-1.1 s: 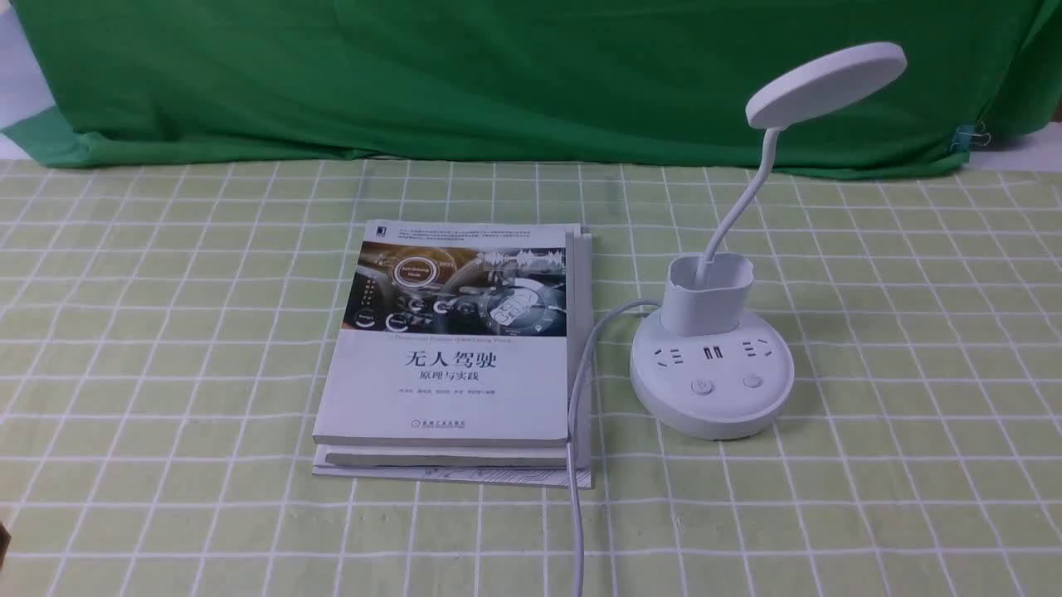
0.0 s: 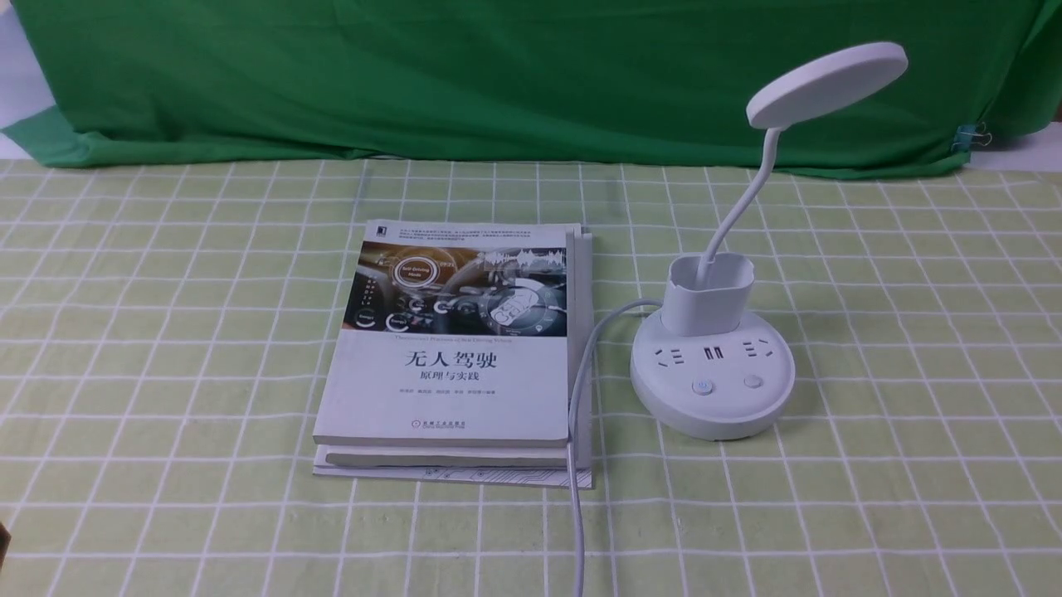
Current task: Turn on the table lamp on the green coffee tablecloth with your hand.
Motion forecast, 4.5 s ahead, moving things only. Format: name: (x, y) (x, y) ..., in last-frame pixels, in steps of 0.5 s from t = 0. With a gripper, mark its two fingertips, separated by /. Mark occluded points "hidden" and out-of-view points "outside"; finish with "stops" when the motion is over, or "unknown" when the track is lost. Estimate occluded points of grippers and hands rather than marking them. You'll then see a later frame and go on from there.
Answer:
robot's right gripper: outside (1045, 481)/(1050, 480) (830, 417)/(841, 413) (756, 373)/(759, 371) (762, 357)/(765, 355) (753, 370)/(755, 369) (763, 353)/(766, 352) (824, 426)/(828, 424) (941, 429)/(948, 427) (1054, 329)/(1059, 328)

